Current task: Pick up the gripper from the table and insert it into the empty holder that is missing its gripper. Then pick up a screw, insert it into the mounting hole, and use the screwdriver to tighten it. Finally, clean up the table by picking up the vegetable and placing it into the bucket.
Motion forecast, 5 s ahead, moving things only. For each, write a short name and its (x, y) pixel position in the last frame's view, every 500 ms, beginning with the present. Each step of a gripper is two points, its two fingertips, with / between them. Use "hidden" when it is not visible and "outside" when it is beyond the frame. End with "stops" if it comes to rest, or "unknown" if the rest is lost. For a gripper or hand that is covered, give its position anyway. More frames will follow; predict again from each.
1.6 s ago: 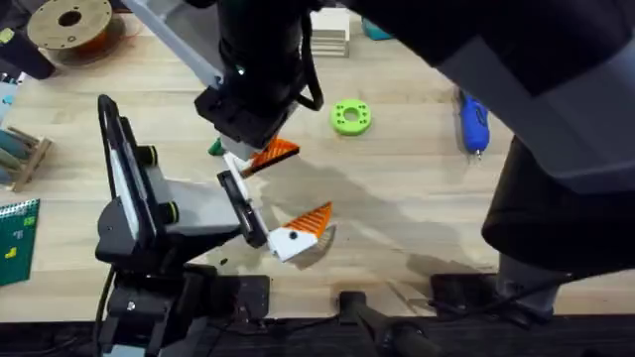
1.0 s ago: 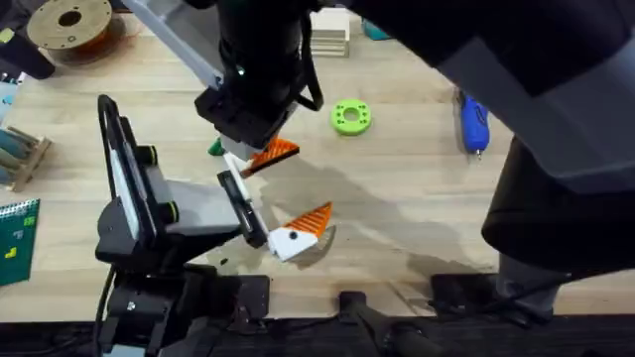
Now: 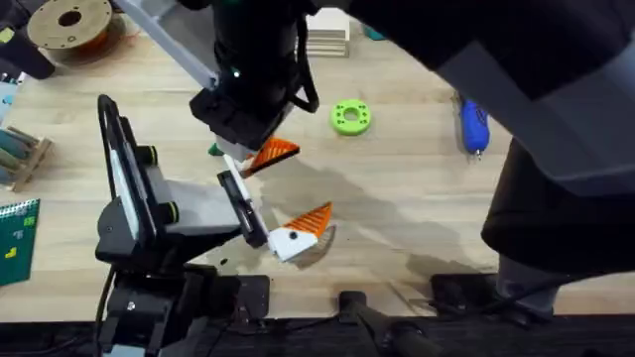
small black screw: hidden hidden hidden hidden hidden hidden (251, 153) (251, 153) (251, 153) (263, 176) (265, 180)
left gripper: (300, 150)/(331, 202) (300, 150)/(331, 202) (300, 150)/(331, 202) (300, 150)/(331, 202) (300, 150)/(331, 202) (300, 150)/(331, 202) (300, 150)/(331, 202) (300, 150)/(331, 202) (300, 150)/(331, 202) (311, 169)/(318, 180) (314, 173)/(316, 176)
right gripper: (248, 157)/(253, 153) (248, 157)/(253, 153) (248, 159)/(254, 154) (249, 162)/(255, 156) (244, 169)/(263, 147) (242, 176)/(273, 139) (266, 72)/(322, 43) (385, 75)/(444, 53) (408, 35)/(487, 14) (430, 45)/(506, 29) (464, 62)/(533, 65)

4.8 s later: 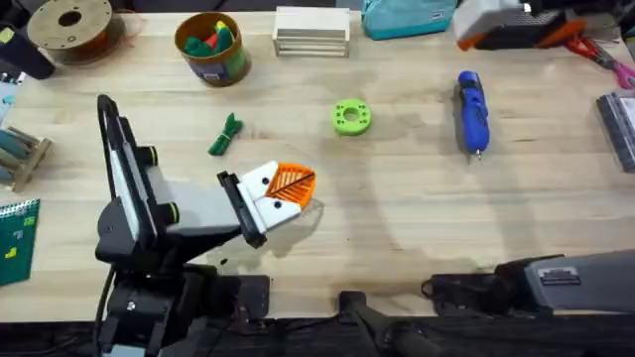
blue electric screwdriver: (473, 112) (473, 112) (473, 112) (474, 112) (480, 111) (491, 106) (484, 73) (505, 70) (472, 75) (439, 67) (415, 69)
right gripper: (462, 49)/(537, 46) (466, 82)/(527, 93) (456, 90)/(502, 98) (448, 106)/(491, 111) (464, 107)/(493, 109) (475, 99)/(505, 106) (463, 61)/(496, 66) (482, 36)/(511, 35) (453, 56)/(478, 33) (422, 85)/(420, 48) (393, 108)/(379, 64)

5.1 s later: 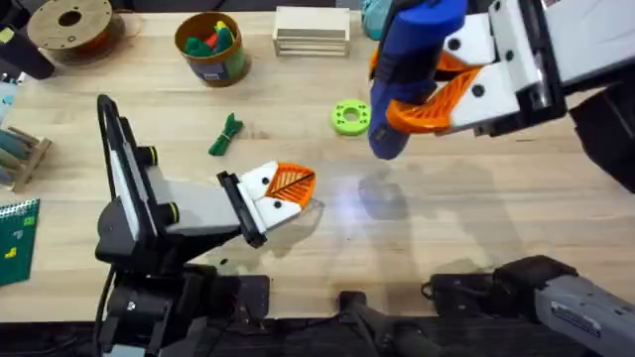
blue electric screwdriver: (410, 69) (405, 71) (375, 71) (344, 71) (317, 68) (290, 65) (253, 81) (233, 83) stops
right gripper: (387, 112)/(372, 67) (382, 120)/(364, 71) (355, 117)/(345, 68) (327, 113)/(325, 65) (302, 108)/(300, 60) (277, 102)/(275, 56) (245, 120)/(239, 71) (222, 122)/(217, 75) (219, 119)/(215, 73) stops

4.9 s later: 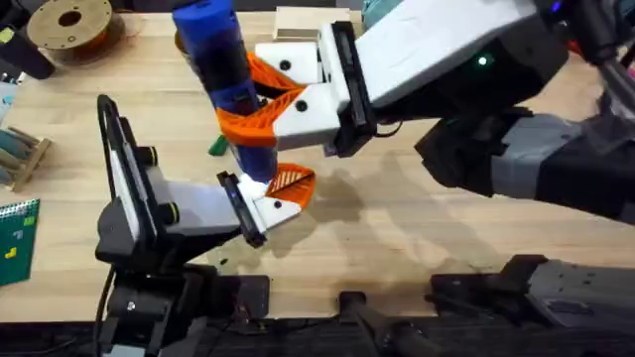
blue electric screwdriver: (230, 85) (228, 83) (229, 85) (230, 85) (230, 86) (222, 58) (265, 42) (335, 54) (405, 66) (432, 83) (419, 82)
right gripper: (217, 118)/(213, 74) (215, 115)/(212, 71) (216, 118)/(212, 74) (217, 119)/(213, 75) (217, 120)/(213, 76) (204, 93)/(203, 46) (242, 48)/(245, 9) (313, 61)/(317, 29) (384, 74)/(388, 49) (416, 95)/(420, 67) (410, 105)/(418, 42)

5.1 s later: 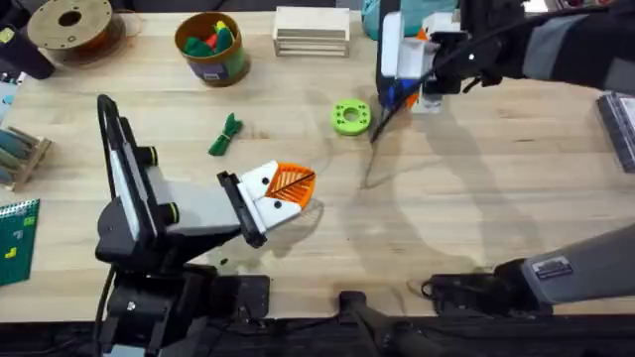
green toy vegetable: (225, 135) (225, 135) (225, 135) (225, 135) (225, 135) (225, 135) (225, 135) (225, 135) (220, 135) (207, 67) (192, 7)
small black screw: (265, 180) (251, 154) (242, 148) hidden hidden hidden hidden hidden hidden hidden hidden
left gripper: (314, 173)/(316, 176) (300, 150)/(331, 202) (290, 140)/(326, 186) (260, 130)/(304, 169) (231, 120)/(281, 152) (201, 110)/(258, 135) (188, 130)/(238, 141) (198, 129)/(245, 139) (221, 137)/(228, 140) (206, 64)/(214, 67) (189, 1)/(197, 3)
right gripper: (409, 107)/(418, 37) (417, 79)/(406, 50) (422, 60)/(418, 37) (420, 70)/(418, 48) (419, 80)/(418, 60) (418, 89)/(419, 71) (460, 76)/(466, 65) stops

